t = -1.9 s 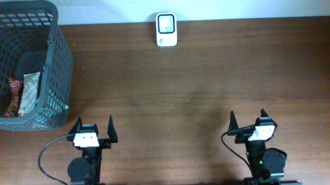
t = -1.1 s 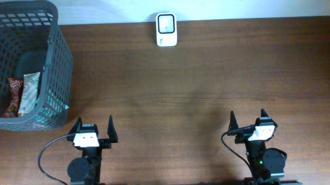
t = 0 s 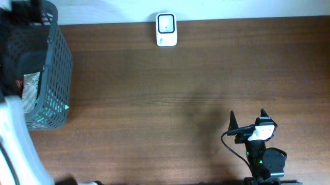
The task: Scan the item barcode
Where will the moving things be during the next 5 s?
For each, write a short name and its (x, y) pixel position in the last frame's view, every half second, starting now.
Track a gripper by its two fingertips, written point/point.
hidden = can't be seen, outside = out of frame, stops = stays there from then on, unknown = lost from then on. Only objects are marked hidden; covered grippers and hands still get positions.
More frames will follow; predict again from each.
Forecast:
white tube with gold cap: (29, 95) (29, 95) (29, 95) (29, 95) (19, 74) (3, 39) (75, 28) (156, 75) (155, 78) stops
left gripper: (39, 3)/(40, 22) (34, 35)/(37, 52) (29, 67)/(35, 82) (26, 86)/(36, 92) outside outside (65, 22)/(69, 31) (152, 71)/(161, 71) (72, 20)/(73, 26) (38, 25)/(38, 33) (34, 67)/(40, 75)

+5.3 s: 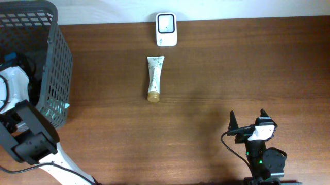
mint green pouch: (53, 106) (6, 43) (130, 22) (171, 77) (181, 81) stops
small teal tissue pack: hidden (42, 115) hidden (42, 115) (42, 115) (42, 115) (42, 115) (42, 115) hidden hidden (107, 30)
left gripper: (32, 92)/(41, 100) (0, 37)/(0, 50) (127, 7)/(126, 17) (158, 57)/(167, 59) (107, 8)/(108, 19) (10, 47)/(16, 53) (24, 80)/(34, 72) (29, 94)/(39, 85) (30, 103)/(39, 97) outside (105, 25)/(107, 35)

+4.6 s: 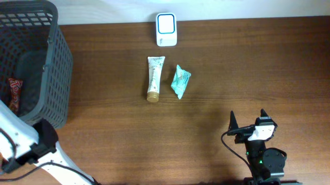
small teal tissue pack: hidden (114, 43) (137, 80) (139, 78) stops
red snack bar: (13, 98) (13, 98) (13, 98) (13, 98) hidden hidden (4, 60) (67, 39) (123, 38) (145, 61) (167, 82)
left gripper: outside (112, 39)/(116, 46) (124, 50)/(130, 52) (96, 16)/(99, 24) (53, 57)/(62, 61) (11, 98)/(25, 98) (6, 72)/(14, 79) (66, 35)/(67, 48) (104, 17)/(103, 33) (96, 11)/(100, 29) (89, 5)/(97, 26)

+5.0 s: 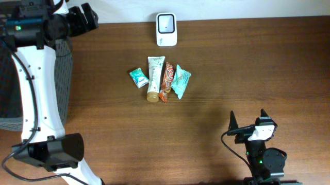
mint green pouch: (181, 81) (181, 81) (181, 81) (181, 81) (181, 81) (181, 81) (180, 81) (179, 81) (178, 71) (177, 43) (169, 32)
left gripper: (89, 4)/(97, 25) (88, 7)/(90, 30) (68, 0)/(71, 23) (45, 5)/(53, 25) (82, 19)/(90, 34) (149, 35)/(156, 47) (158, 52)/(168, 61) (167, 70)/(179, 75) (175, 69)/(185, 74) (178, 38)/(182, 45) (173, 29)/(174, 35)
right gripper: (232, 110)/(262, 109) (232, 110)/(262, 109) (232, 110)/(262, 109) (224, 116)/(251, 110) (212, 124)/(231, 110) (220, 115)/(238, 109) (220, 115)/(238, 110) stops

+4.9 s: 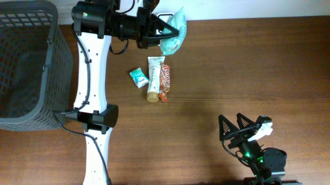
mint green pouch: (174, 32) (140, 29) (166, 63) (186, 86) (193, 93) (194, 93) (194, 93) (194, 93) (194, 93) (193, 90) (191, 87)
left gripper: (177, 31)/(178, 35) (146, 16)/(146, 35) (165, 58)/(172, 62) (178, 56)/(181, 65) (152, 27)/(154, 44) (131, 16)/(136, 35) stops
right gripper: (220, 115)/(239, 113) (220, 115)/(239, 113) (220, 115)/(239, 113) (220, 115)/(239, 113) (224, 119)/(240, 108) (220, 88)/(230, 78) (195, 78)/(212, 74) (181, 91)/(204, 88) (181, 96)/(203, 94) (186, 93)/(200, 92) (187, 89)/(197, 92)

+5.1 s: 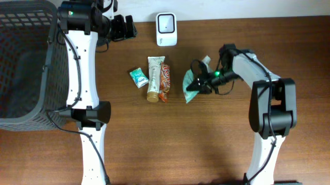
mint green pouch: (191, 86) (201, 93) (204, 96) (191, 87) (191, 86) (191, 86) (191, 86) (191, 86) (191, 86) (191, 86) (182, 78)
left gripper: (131, 16)/(136, 35) (131, 16)/(136, 35) (131, 16)/(136, 35) (131, 16)/(136, 35) (131, 16)/(136, 35) (129, 16)/(134, 35) (114, 18)/(118, 37) (94, 21)/(99, 39) (97, 20)/(101, 39) (99, 18)/(103, 37) (100, 18)/(104, 37)
right gripper: (188, 88)/(197, 91) (200, 86)/(217, 92) (202, 88)/(219, 94) (191, 74)/(199, 77) (187, 72)/(199, 79) (192, 62)/(212, 73) (194, 64)/(213, 74) (196, 69)/(217, 79) (195, 72)/(215, 81) (189, 77)/(204, 85) (179, 72)/(190, 77)

